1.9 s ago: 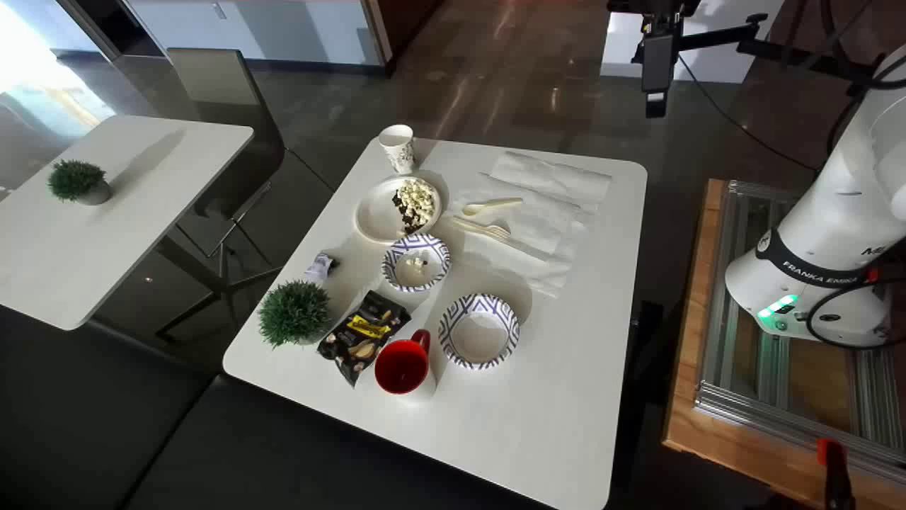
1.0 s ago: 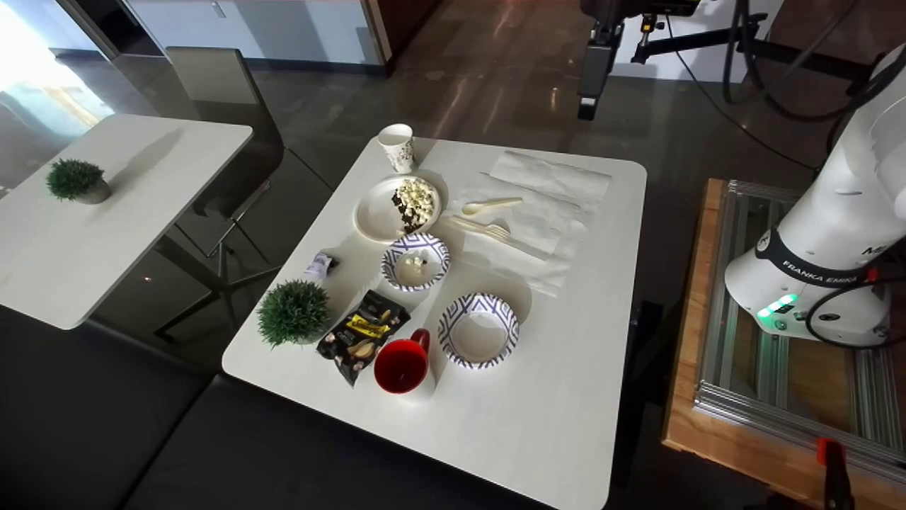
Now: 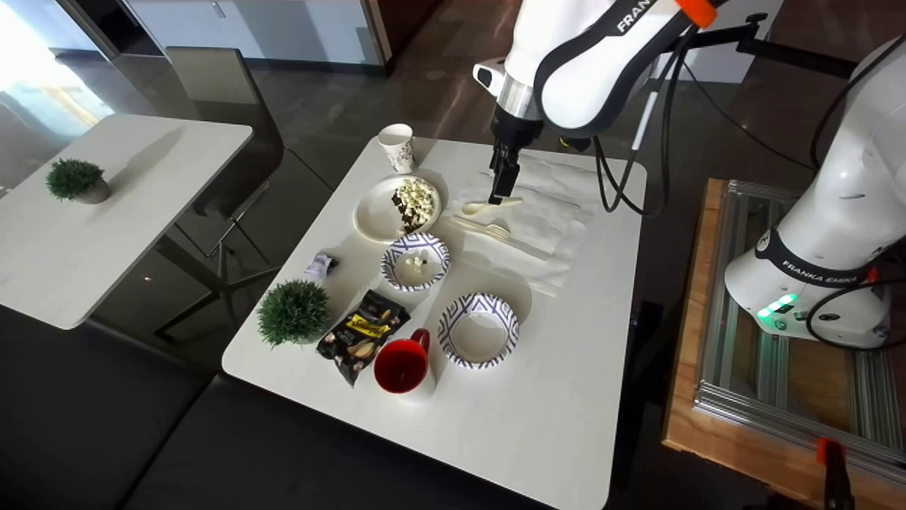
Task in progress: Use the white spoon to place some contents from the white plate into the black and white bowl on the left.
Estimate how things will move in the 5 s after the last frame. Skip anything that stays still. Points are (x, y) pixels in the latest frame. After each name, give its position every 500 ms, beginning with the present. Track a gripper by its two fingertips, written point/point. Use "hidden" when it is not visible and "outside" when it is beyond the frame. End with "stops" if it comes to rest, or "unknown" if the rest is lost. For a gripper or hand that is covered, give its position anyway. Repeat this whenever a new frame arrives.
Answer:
gripper: (494, 170)/(493, 202) (490, 169)/(488, 199) (487, 171)/(485, 201) (477, 181)/(482, 210) (476, 186)/(483, 213) (474, 192)/(479, 217) (478, 196)/(482, 214) (483, 198)/(486, 214) (487, 201)/(490, 212) stops

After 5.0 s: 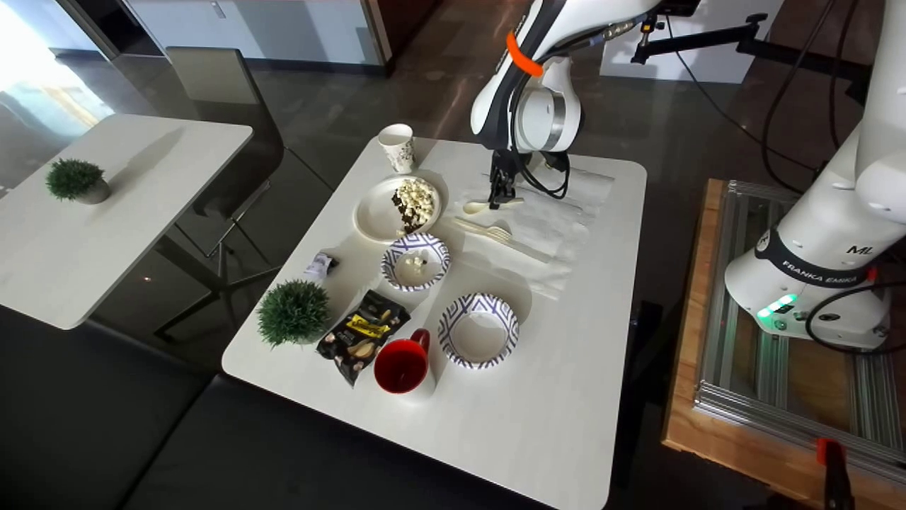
white plastic spoon: (491, 205) (510, 188) (524, 180) (522, 178) (511, 163) (495, 171) (480, 180) (468, 187) (454, 193) (441, 198) (434, 200)
gripper: (492, 204)/(494, 209) (508, 188)/(509, 192) (525, 178)/(526, 182) (524, 175)/(525, 178) (513, 161)/(513, 164) (493, 172)/(492, 175) (478, 182)/(476, 185) (475, 182)/(473, 185) (461, 192)/(458, 195) (453, 194)/(450, 197) (448, 194)/(444, 197)

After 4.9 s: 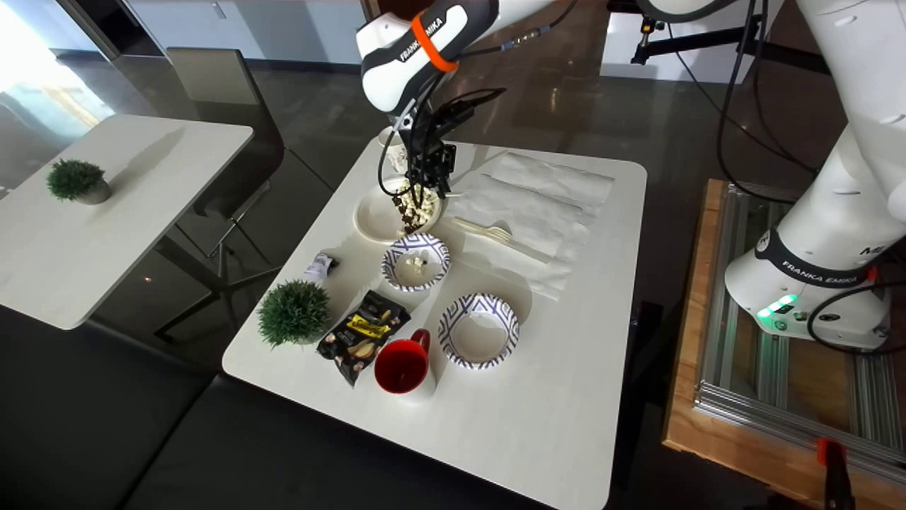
white plastic spoon: (435, 200) (429, 200) (423, 200) (421, 201) (419, 203) (416, 205) (415, 205) (410, 207) (399, 208) (394, 207) (391, 195)
white plate with snacks: (398, 210) (398, 210) (398, 210) (397, 211) (395, 212) (392, 214) (392, 214) (389, 215) (379, 219) stops
gripper: (448, 193)/(444, 196) (444, 194)/(440, 197) (438, 193)/(435, 196) (434, 194)/(431, 197) (431, 197)/(428, 200) (434, 201)/(431, 204) (432, 201)/(429, 204) (427, 204)/(423, 207) (415, 205)/(411, 208) (408, 206)/(404, 209) (405, 196)/(402, 199)

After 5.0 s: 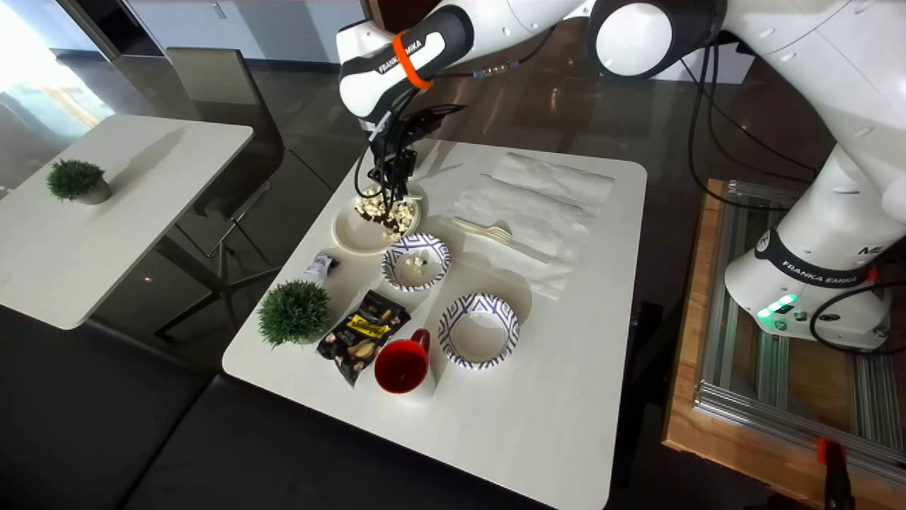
white plastic spoon: (391, 195) (391, 193) (388, 194) (391, 187) (394, 186) (404, 192) (430, 207) (444, 223) (448, 251) stops
small dark snack piece: hidden hidden hidden hidden (374, 186) (379, 193) (406, 215) (422, 237) (438, 270) stops
gripper: (405, 196)/(402, 199) (405, 194)/(401, 196) (403, 196)/(398, 198) (402, 183)/(399, 186) (400, 184)/(396, 186) (403, 191)/(402, 194) (431, 207)/(431, 211) (445, 217)/(448, 221) (452, 245)/(457, 248) stops

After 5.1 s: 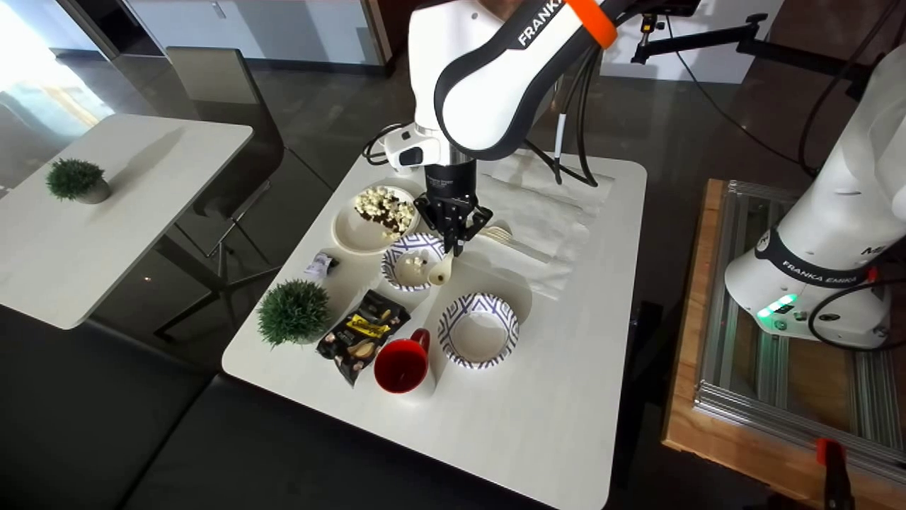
white plastic spoon: (447, 256) (458, 273) (469, 290) (484, 301) (494, 308) (494, 309) (493, 309) (494, 308) (495, 303) (496, 299) (497, 295)
patterned paper bowl: (416, 262) (416, 262) (416, 262) (416, 262) (416, 262) (419, 261) (424, 256) (429, 250) (435, 251) (441, 253) (444, 254)
small dark snack piece: (439, 276) (450, 294) (461, 311) (477, 319) (486, 322) (483, 322) (481, 322) (480, 321) (475, 318) (471, 316) (465, 332)
gripper: (451, 250)/(457, 252) (458, 261)/(465, 263) (470, 282)/(476, 283) (487, 292)/(493, 293) (501, 298)/(506, 298) (502, 302)/(507, 300) (503, 302)/(507, 300) (503, 303)/(507, 300) (498, 297)/(501, 294) (503, 295)/(505, 292) (510, 292)/(512, 287)

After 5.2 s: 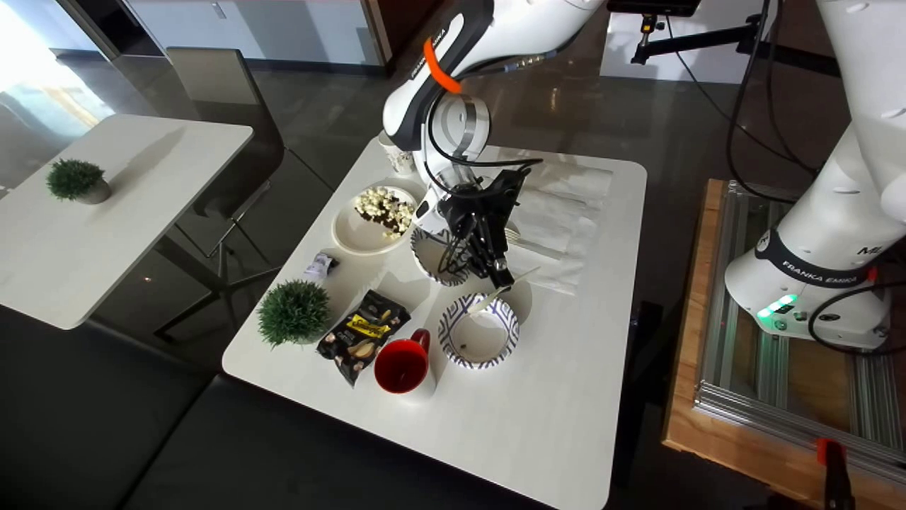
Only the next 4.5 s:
white plastic spoon: (497, 293) (492, 280) (506, 267) (524, 266) (520, 256) (503, 233) (497, 206) stops
gripper: (508, 290)/(511, 286) (499, 277)/(502, 273) (512, 262)/(517, 261) (533, 264)/(537, 264) (536, 259)/(540, 260) (500, 230)/(502, 232) (501, 205)/(500, 208) (506, 184)/(500, 192) (522, 126)/(508, 149) (533, 118)/(523, 148)

